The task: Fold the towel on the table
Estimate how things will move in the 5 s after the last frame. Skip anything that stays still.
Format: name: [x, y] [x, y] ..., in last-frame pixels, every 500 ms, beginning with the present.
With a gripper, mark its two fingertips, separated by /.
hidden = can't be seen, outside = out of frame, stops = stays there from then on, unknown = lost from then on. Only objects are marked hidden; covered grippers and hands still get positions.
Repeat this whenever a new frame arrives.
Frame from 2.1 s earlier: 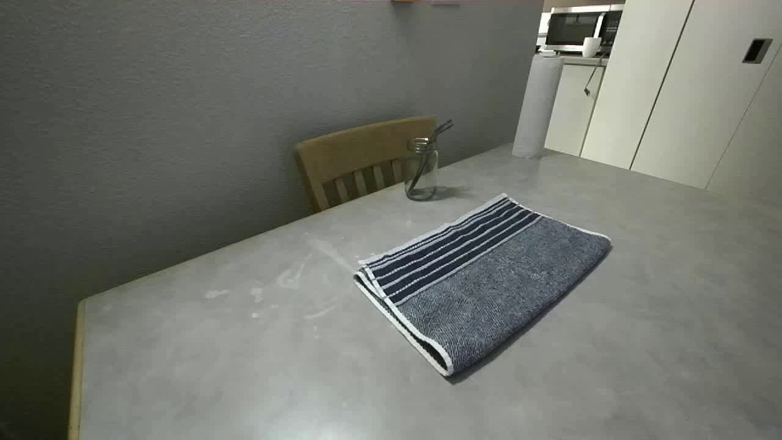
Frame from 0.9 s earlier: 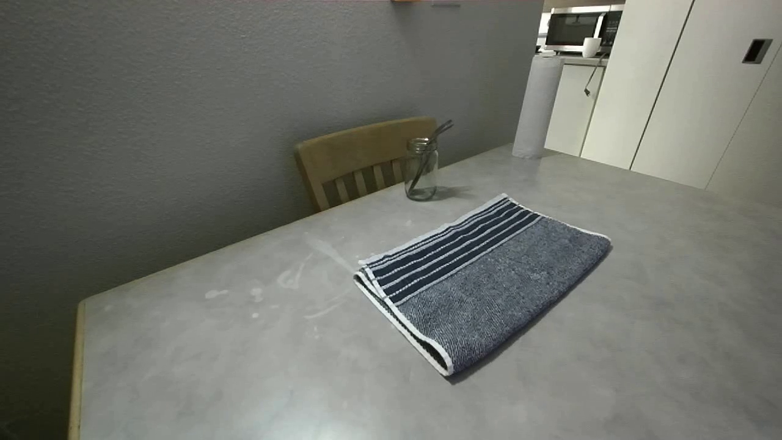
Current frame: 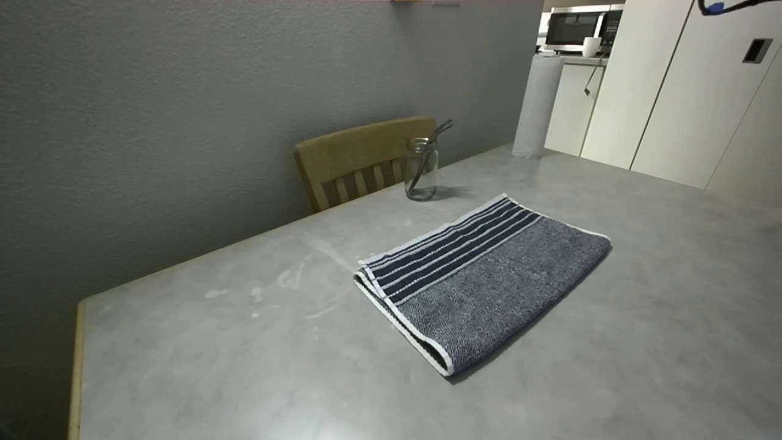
gripper: outside [717, 125]/[711, 123] [646, 140]/[636, 144] [620, 140]/[609, 145] [537, 157]/[515, 169] [532, 158]/[509, 170] [497, 197]/[465, 213] [493, 205]/[458, 223] [464, 230]/[410, 261] [459, 249]/[404, 287] [460, 273]/[414, 327]

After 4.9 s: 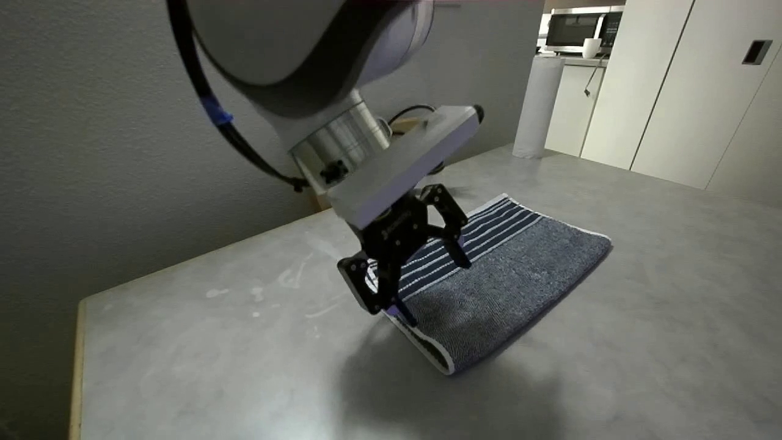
gripper: [461, 266]/[414, 318] [463, 279]/[433, 340] [458, 277]/[429, 336] [451, 279]/[419, 333] [449, 273]/[415, 324] [417, 262]/[379, 306] [402, 264]/[362, 301] [429, 265]/[389, 308] [442, 269]/[401, 314] stops

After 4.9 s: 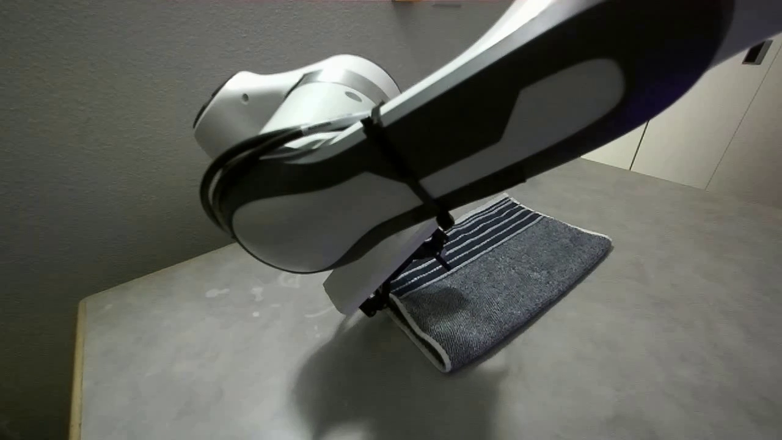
gripper: [443, 268]/[403, 310] [443, 269]/[403, 310] [433, 262]/[390, 302] [417, 262]/[373, 298] [410, 271]/[365, 303] [438, 275]/[394, 310] [451, 275]/[407, 313] [451, 283]/[417, 314] [444, 300]/[434, 311] [431, 308]/[428, 311] [428, 304]/[425, 307]

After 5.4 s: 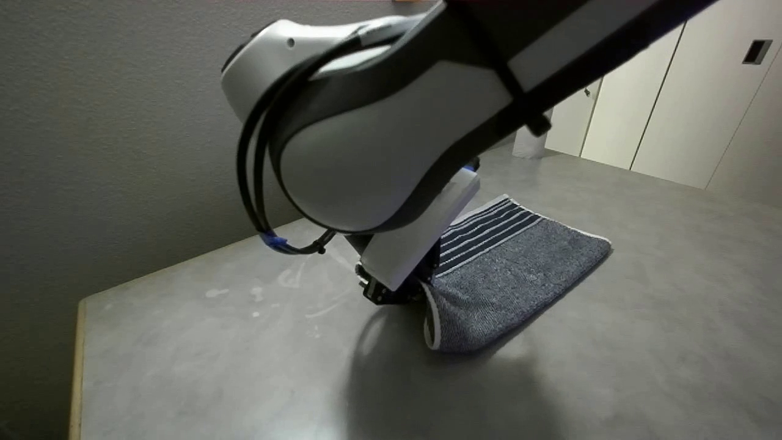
blue striped towel: [483, 269] [479, 263] [481, 258] [485, 257] [487, 253] [489, 246] [491, 248] [491, 248] [491, 248] [490, 247] [488, 242]
gripper: [431, 297]/[428, 300] [426, 278]/[423, 281] [421, 260]/[419, 263] [439, 251]/[437, 254] [435, 249]/[434, 252] [447, 225]/[446, 228] [468, 222]/[468, 224] [469, 222]/[469, 224] [469, 222]/[469, 224] [468, 222]/[467, 224] [462, 212]/[462, 213]

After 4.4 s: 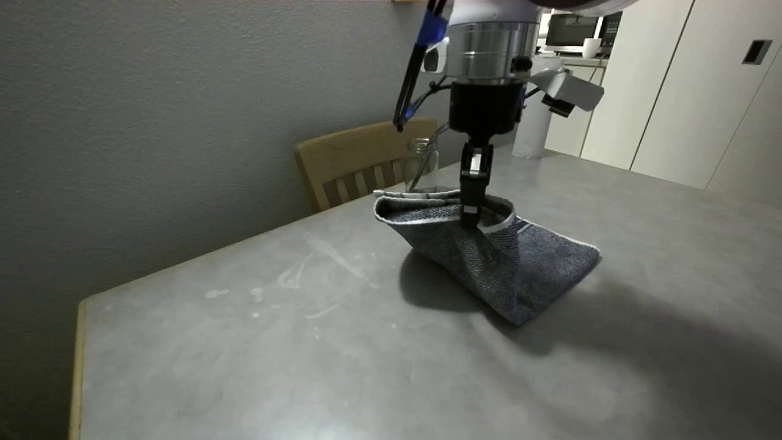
blue striped towel: [491, 248] [488, 242] [490, 239] [495, 236] [506, 232] [513, 231] [525, 231] [528, 230] [518, 236] [522, 238] [525, 241]
gripper: [468, 222]/[468, 225] [463, 215]/[462, 216] [471, 206]/[470, 207] [499, 203]/[499, 204] [532, 199]/[532, 199] [543, 207]/[543, 207] [565, 209]/[565, 209] [563, 203]/[565, 204] [548, 209]/[550, 210] [563, 203]/[564, 204] [566, 195]/[574, 202]

